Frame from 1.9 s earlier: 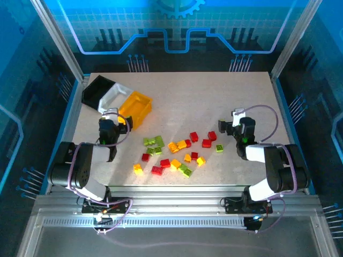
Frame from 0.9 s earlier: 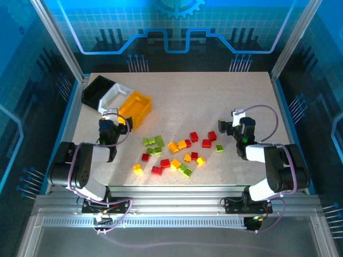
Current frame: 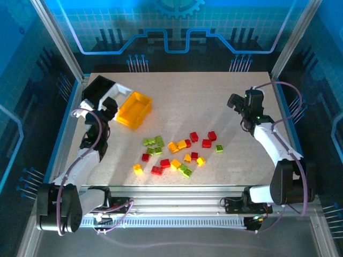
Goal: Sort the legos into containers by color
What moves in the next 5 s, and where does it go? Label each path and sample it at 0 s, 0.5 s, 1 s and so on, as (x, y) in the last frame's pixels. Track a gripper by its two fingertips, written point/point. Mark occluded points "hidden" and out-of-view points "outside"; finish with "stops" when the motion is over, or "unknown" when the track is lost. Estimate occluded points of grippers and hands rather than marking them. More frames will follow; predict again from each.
black bin: (99, 93) (99, 93) (99, 93) (105, 98) (119, 107) (119, 107) (124, 110) (147, 110) (152, 110) stops
white bin: (116, 101) (116, 101) (116, 101) (124, 104) (142, 109) (142, 109) (148, 111) (171, 110) (176, 110) stops
yellow bin: (135, 110) (135, 110) (135, 110) (146, 111) (166, 110) (166, 110) (172, 111) (195, 109) (201, 110) stops
robot's left gripper: (96, 111)/(108, 99) (123, 96)/(140, 90) (135, 109)/(150, 109) (155, 110)/(168, 109) (179, 105)/(192, 103) (137, 110)/(154, 103) (133, 117)/(150, 111) (132, 119)/(149, 113) (132, 120)/(149, 113) (133, 122)/(150, 116) (135, 128)/(151, 122)
robot's right gripper: (235, 99)/(252, 107) (216, 113)/(233, 119) (214, 113)/(231, 119) (215, 113)/(232, 119) (207, 114)/(224, 121) (175, 107)/(187, 109) (180, 112)/(182, 112) (204, 109)/(205, 109) (212, 112)/(213, 113) (205, 109)/(216, 110) (209, 134)/(221, 135)

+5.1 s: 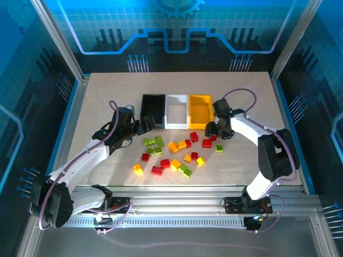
red lego brick: (212, 136) (213, 137) hidden (199, 108) stops
yellow lego brick: (138, 169) (138, 169) (138, 169) (138, 169) (138, 169) (138, 169) (138, 170) (142, 155) (148, 130) (153, 110) hidden
robot's left gripper: (135, 128)/(151, 122) (135, 129)/(151, 123) (132, 131)/(148, 124) (128, 137)/(144, 130) (133, 153)/(149, 148) (129, 167)/(144, 163) (136, 166)/(141, 165) (140, 139)/(145, 138) (146, 106)/(151, 104) (145, 105)/(160, 101) (144, 112)/(162, 107)
robot's right gripper: (209, 134)/(221, 135) (210, 136)/(217, 137) (204, 113)/(209, 113) (196, 106)/(206, 107) (197, 116)/(208, 116) (198, 122)/(209, 123) (200, 117)/(212, 118) (203, 118)/(215, 119) (205, 120)/(217, 122) (210, 129)/(223, 132) (216, 145)/(227, 147)

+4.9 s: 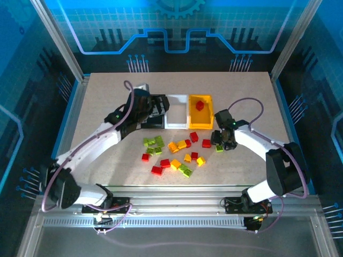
green lego brick: (219, 148) (220, 153) (220, 146) (188, 114) (181, 114) stops
red lego brick: (207, 143) (207, 143) (207, 143) (207, 143) (207, 143) (207, 143) (207, 143) (207, 144) hidden (199, 110) (205, 116)
robot's left gripper: (146, 106)/(164, 101) (138, 130)/(155, 125) (135, 137)/(152, 131) (133, 145)/(150, 139) (134, 149)/(151, 143) (134, 148)/(151, 142) (134, 149)/(151, 143) (134, 149)/(151, 143) (134, 149)/(151, 143) (135, 150)/(152, 145) (137, 148)/(152, 144)
robot's right gripper: (215, 142)/(226, 144) (217, 147)/(225, 149) (218, 141)/(223, 141) (185, 108)/(190, 109) (176, 104)/(187, 104) (194, 124)/(208, 125) (201, 139)/(214, 141) (205, 141)/(212, 142) (198, 111)/(206, 112) (197, 107)/(205, 109) (196, 108)/(208, 110)

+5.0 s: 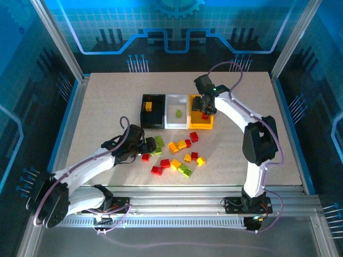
green lego brick: (146, 141) hidden (146, 143) hidden hidden hidden hidden hidden (177, 110) stops
robot's left gripper: (137, 148)/(152, 144) (138, 143)/(149, 140) (138, 141)/(145, 139) (135, 145)/(144, 142) (137, 145)/(141, 143) (155, 121)/(160, 120) (179, 108)/(183, 107) (173, 108)/(188, 107) (155, 126)/(171, 126) (143, 143)/(157, 141) (146, 138)/(155, 136)
robot's right gripper: (196, 108)/(208, 110) (197, 114)/(208, 115) (197, 113)/(208, 115) (196, 114)/(207, 116) (198, 113)/(209, 115) (201, 117)/(212, 119) (206, 122)/(217, 125) (207, 118)/(219, 122) (206, 123)/(218, 127) stops

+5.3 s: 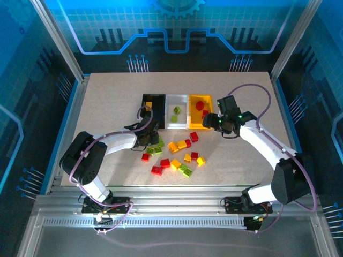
yellow lego brick: (201, 161) (201, 161) (201, 161) (201, 161) (201, 161) (202, 162) hidden hidden hidden (154, 112) (155, 111)
robot's left gripper: (147, 139)/(154, 138) (150, 132)/(156, 132) (172, 108)/(177, 107) (173, 109)/(187, 109) (154, 131)/(171, 130) (142, 143)/(160, 141) (139, 144)/(158, 141) (132, 147)/(150, 143) (130, 150)/(148, 146) (132, 152)/(150, 148) (137, 158)/(152, 157)
robot's right gripper: (206, 123)/(218, 126) (206, 123)/(218, 126) (207, 125)/(219, 129) (207, 129)/(219, 132) (198, 157)/(210, 157) (198, 163)/(207, 161) (201, 160)/(206, 159) (172, 124)/(177, 123) (148, 111)/(155, 110) (150, 112)/(161, 111) (164, 112)/(176, 112)

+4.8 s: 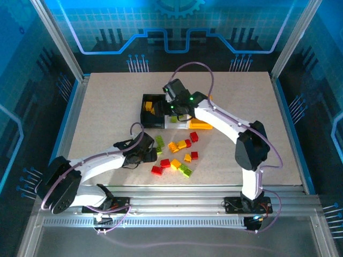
red lego brick: (194, 137) (194, 137) (194, 137) (194, 137) (194, 137) (194, 137) (194, 137) (195, 137) (199, 136) (197, 125) (196, 114)
robot's left gripper: (136, 156)/(152, 155) (138, 157)/(147, 157) (149, 147)/(155, 147) (190, 112)/(196, 112) (200, 108)/(208, 109) (192, 108)/(210, 110) (163, 129)/(181, 130) (143, 140)/(161, 139) (141, 141)/(159, 139) (138, 142)/(156, 140) (137, 144)/(156, 142)
robot's right gripper: (158, 111)/(170, 110) (166, 112)/(179, 112) (182, 114)/(194, 115) (209, 128)/(221, 132) (213, 132)/(225, 136) (207, 135)/(220, 138) (190, 135)/(203, 136) (191, 135)/(201, 136) (197, 136)/(202, 137) (201, 115)/(206, 115) (195, 108)/(204, 109)

